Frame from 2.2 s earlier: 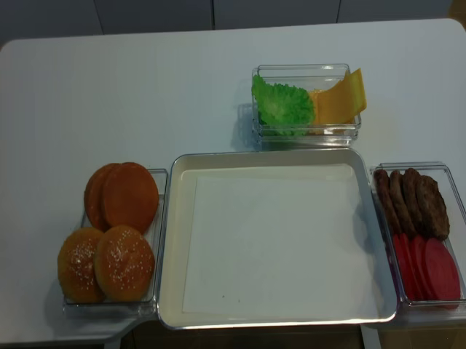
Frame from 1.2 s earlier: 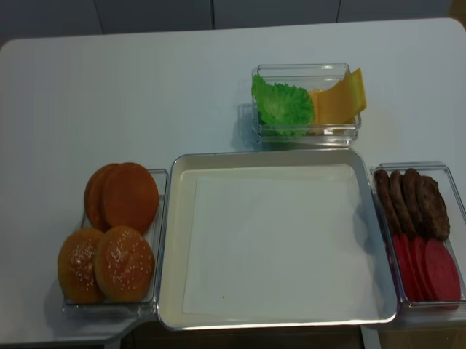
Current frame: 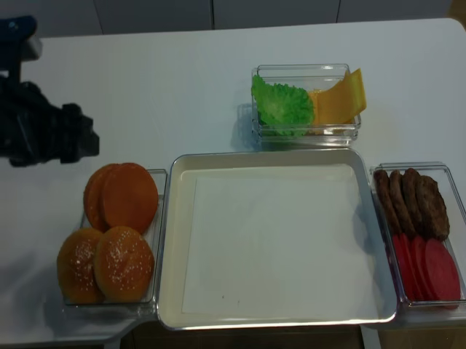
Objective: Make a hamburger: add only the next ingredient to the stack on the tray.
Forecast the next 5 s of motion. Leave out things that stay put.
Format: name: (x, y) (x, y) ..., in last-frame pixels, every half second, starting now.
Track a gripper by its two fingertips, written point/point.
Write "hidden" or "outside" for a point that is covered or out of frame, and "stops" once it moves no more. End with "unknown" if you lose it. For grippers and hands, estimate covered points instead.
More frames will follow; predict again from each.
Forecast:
plain bottom bun: (110, 197) (110, 197) (110, 197) (110, 197) (111, 197) (112, 196) (125, 172) (147, 130) (169, 87) hidden hidden
black gripper: (93, 131)/(98, 149) (83, 148)/(94, 162) (88, 162)/(100, 173) (94, 171)/(106, 181) (96, 174)/(106, 183) (97, 177)/(106, 185) (110, 155)/(117, 162) (131, 113)/(138, 120) (151, 71)/(158, 78) (214, 136)/(222, 148) (261, 184)/(268, 200)

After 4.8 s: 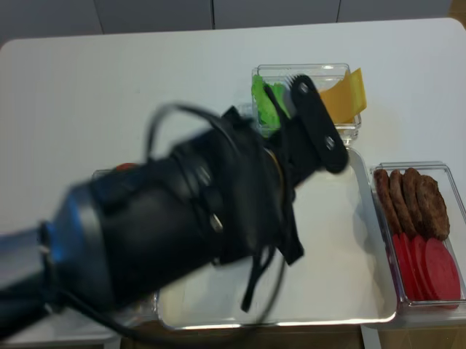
plain bottom bun: hidden (279, 208) (280, 221) (279, 226) (281, 231) (282, 239) (283, 248) stops
black gripper: (251, 174)/(260, 190) (275, 199)/(280, 215) (278, 213)/(282, 229) (278, 217)/(282, 234) (277, 219)/(282, 239) (277, 222)/(283, 249) (278, 225)/(284, 256) (261, 188)/(267, 214) (207, 127)/(196, 146) (74, 73)/(74, 91) (14, 89)/(20, 105)

